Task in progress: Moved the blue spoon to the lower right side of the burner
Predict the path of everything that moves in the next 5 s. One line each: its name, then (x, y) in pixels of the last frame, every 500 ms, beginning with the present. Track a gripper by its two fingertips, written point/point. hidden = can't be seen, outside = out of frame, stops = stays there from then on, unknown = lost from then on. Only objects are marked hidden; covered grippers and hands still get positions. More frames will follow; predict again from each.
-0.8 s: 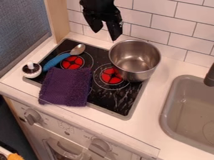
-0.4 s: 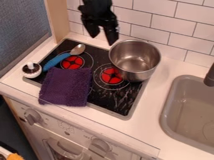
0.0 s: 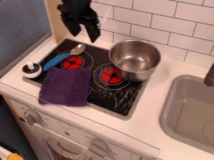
blue-handled spoon: (64, 56) (64, 56) (64, 56) (64, 56) (64, 56) (65, 56) (66, 50) (72, 27) (81, 16) (85, 27) (87, 50)
black robot gripper: (75, 35)/(93, 42) (62, 39)/(77, 46) (49, 42)/(61, 50) (45, 52)/(59, 63) (47, 59)/(59, 68) (52, 61)/(60, 67) (57, 55)/(62, 60) (61, 35)/(66, 39) (67, 27)/(73, 31) (67, 37)/(72, 43) (68, 56)/(69, 63)

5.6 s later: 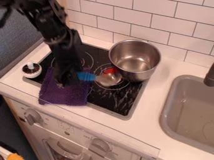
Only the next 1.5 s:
blue-handled spoon: (89, 77) (92, 90) (92, 94) (92, 94)
black robot gripper: (69, 80)/(66, 87) (76, 90)/(73, 98) (78, 91)/(76, 100) (79, 87)/(74, 99)

